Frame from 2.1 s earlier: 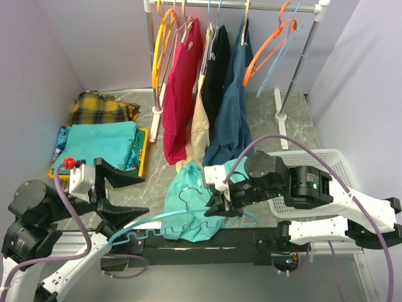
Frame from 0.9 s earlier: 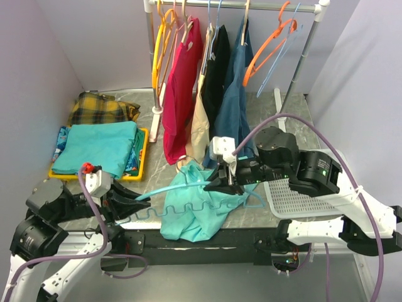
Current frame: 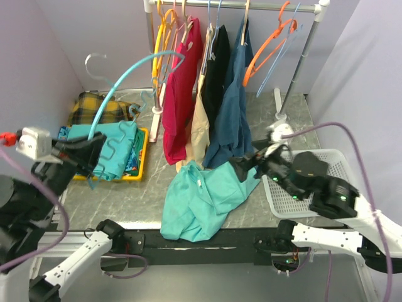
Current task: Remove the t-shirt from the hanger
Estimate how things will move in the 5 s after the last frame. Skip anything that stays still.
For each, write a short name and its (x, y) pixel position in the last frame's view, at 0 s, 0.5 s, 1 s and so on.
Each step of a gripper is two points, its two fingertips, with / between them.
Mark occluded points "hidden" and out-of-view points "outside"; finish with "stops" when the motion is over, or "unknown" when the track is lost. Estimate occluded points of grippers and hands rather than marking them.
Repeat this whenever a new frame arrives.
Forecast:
teal plastic hanger: (126, 107) (154, 73) (184, 48) (194, 40) (194, 41) (195, 43) (195, 43) (192, 44) stops
turquoise t-shirt: (202, 199) (202, 199) (202, 199) (202, 199) (202, 199) (202, 199) (202, 199) (202, 199) (196, 202) (188, 202) (204, 190)
robot's left gripper: (103, 131)/(106, 131) (138, 90)/(140, 90) (170, 67)/(173, 67) (193, 54)/(196, 54) (182, 45)/(184, 45) (187, 52)/(189, 53) (179, 60)/(198, 64) (158, 91)/(181, 98) (145, 136)/(165, 144) (146, 147)/(162, 154) (148, 150)/(159, 155)
robot's right gripper: (225, 157)/(248, 142) (207, 179)/(227, 165) (197, 189)/(217, 175) (195, 192)/(215, 178) (196, 193)/(215, 180) (190, 198)/(209, 184) (195, 201)/(215, 189) (202, 202)/(223, 193) (194, 209)/(210, 197) (191, 199)/(191, 199) (211, 192)/(211, 192)

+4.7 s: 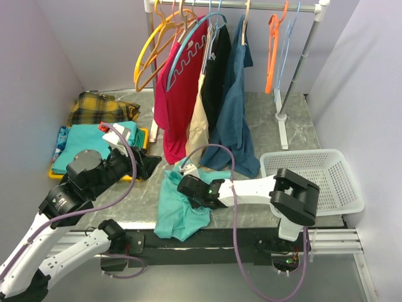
turquoise t-shirt: (185, 201) (221, 180) (283, 164) (301, 159) (302, 161) (292, 167) (283, 173) (287, 176) stops
robot's left gripper: (147, 150)/(161, 156) (145, 149)/(161, 157) (145, 148)/(163, 157) (144, 148)/(164, 156) (144, 148)/(164, 156) (144, 148)/(164, 156) (143, 147)/(164, 156) (139, 145)/(161, 152) (141, 134)/(164, 141) (155, 94)/(181, 100) (191, 72)/(211, 78)
robot's right gripper: (194, 200)/(194, 200) (235, 175)/(235, 175) (296, 163)/(296, 163) (331, 152)/(332, 152) (302, 164)/(303, 164) (284, 161)/(284, 161) (285, 169)/(288, 170) (285, 172)/(291, 177) (300, 145)/(315, 162) (291, 148)/(305, 160) (279, 152)/(293, 163)

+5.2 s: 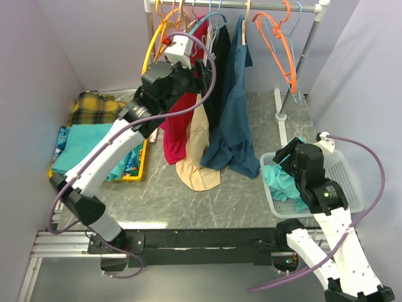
teal plastic hanger: (190, 45) (190, 45) (190, 45) (191, 44) (194, 40) (197, 35) (200, 31) (192, 51) hidden hidden hidden
cream t-shirt: (199, 129) (199, 129) (199, 129) (198, 129) (197, 128) (195, 127) (193, 126) (188, 129) (186, 135) (175, 132) (145, 123)
blue wire hanger: (207, 44) (207, 44) (207, 44) (207, 44) (204, 44) (199, 46) (195, 49) (192, 54) (186, 68) (166, 74) (116, 66)
robot's left gripper: (197, 68)/(213, 72) (200, 64)/(211, 65) (196, 64)/(204, 65) (199, 66)/(206, 67) (203, 69)/(203, 69) (202, 51)/(202, 51) (185, 68)/(185, 68) (182, 81)/(182, 81) (179, 93)/(179, 93) (156, 109)/(156, 109) (97, 104)/(97, 104)
robot's right gripper: (278, 151)/(291, 161) (275, 151)/(289, 161) (274, 151)/(287, 161) (274, 151)/(287, 161) (274, 152)/(287, 161) (272, 153)/(285, 162) (272, 154)/(285, 163) (272, 154)/(285, 163) (272, 154)/(286, 163) (274, 150)/(289, 158) (273, 142)/(290, 149)

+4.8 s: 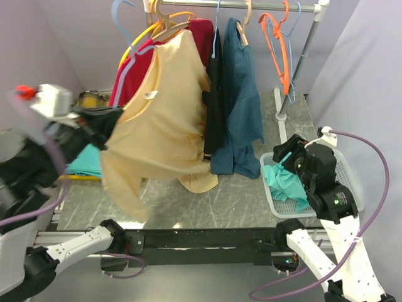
teal plastic hanger: hidden hidden (157, 132) (157, 132) (157, 132) (157, 132) (157, 132) (157, 132) (160, 134) (168, 138) (175, 143)
cream t-shirt: (158, 123) (125, 123) (67, 156) (69, 157) (81, 154) (89, 154) (93, 155) stops
blue wire hanger: (141, 66) (76, 66) hidden (19, 101) (30, 101) (45, 102) (53, 103) stops
yellow tray of folded clothes: (99, 152) hidden (99, 152) (99, 152) (99, 152) (99, 152) (99, 152) (99, 152) (100, 152) (101, 152) (107, 154)
robot's left gripper: (122, 106)/(122, 106) (67, 111)/(67, 111) outside (16, 142)/(16, 142) (48, 140)/(48, 140) (56, 141)/(56, 141) stops
robot's right gripper: (274, 146)/(290, 154) (255, 145)/(272, 147) (217, 151)/(235, 146) (190, 154)/(207, 144) (175, 160)/(185, 147) (177, 147)/(185, 135) (184, 154)/(190, 144) (184, 151)/(189, 142) (183, 147)/(184, 146) (185, 158)/(185, 158) (189, 174)/(189, 174)

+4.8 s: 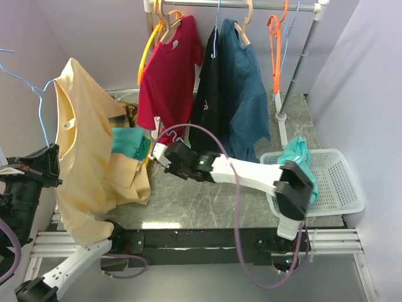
teal plastic hanger: (172, 142) (180, 146) (188, 150) (196, 154) (193, 160) (202, 181) (186, 143) (191, 95) (187, 62) (185, 44) (189, 42)
cream t-shirt: (93, 156) (95, 157) (98, 158) (100, 159) (101, 159) (103, 159) (105, 160) stops
blue wire hanger: (50, 105) (51, 105) (52, 105) (53, 105) (55, 105) (58, 106) (61, 107) (62, 107) (64, 107) stops
yellow tray of folded clothes: (106, 154) (111, 155) (116, 156) (121, 157) stops
robot's left gripper: (56, 142)/(56, 142) (56, 142)/(56, 142) (57, 142)/(57, 142) (57, 142)/(57, 142) (58, 142)/(58, 142) (62, 142)/(62, 142) (65, 142)/(65, 142) (65, 142)/(65, 142) (67, 142)/(67, 142) stops
robot's right gripper: (180, 168)/(180, 168) (198, 170)/(198, 170) (198, 174)/(198, 174) (204, 177)/(204, 177) (207, 189)/(207, 188) (211, 206)/(212, 206) (203, 179)/(203, 178) (184, 119)/(184, 119) (178, 83)/(178, 83) (175, 53)/(175, 53) (180, 46)/(180, 46)

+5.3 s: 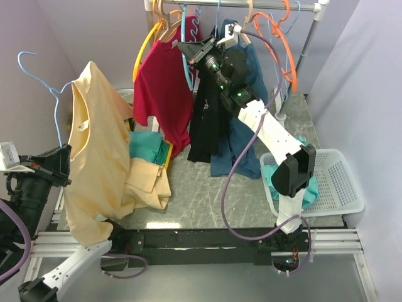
cream t-shirt: (107, 160) (107, 160) (107, 160) (108, 162) (118, 164) (132, 166) (145, 173) (157, 184) (167, 192) (168, 194) (166, 197)
blue wire hanger: (66, 108) (66, 108) (66, 108) (71, 112) (94, 119) (127, 124) (153, 131) (174, 140) (188, 146) (188, 148) (187, 151)
robot's left gripper: (69, 143)/(69, 143) (69, 143)/(69, 143) (69, 143)/(69, 143) (69, 144)/(69, 144) (93, 161)/(93, 161) (106, 174)/(106, 174) (118, 165)/(118, 165) (152, 166)/(152, 166) (153, 174)/(153, 174) (153, 178)/(153, 178) (152, 178)/(152, 178)
robot's right gripper: (180, 43)/(180, 44) (182, 44)/(182, 44) (181, 53)/(183, 54) (178, 60)/(189, 65) (176, 119)/(190, 118) (201, 129)/(216, 120) (231, 133)/(246, 115) (193, 158)/(206, 133) (185, 172)/(196, 148) (183, 167)/(195, 142) (188, 168)/(200, 142)

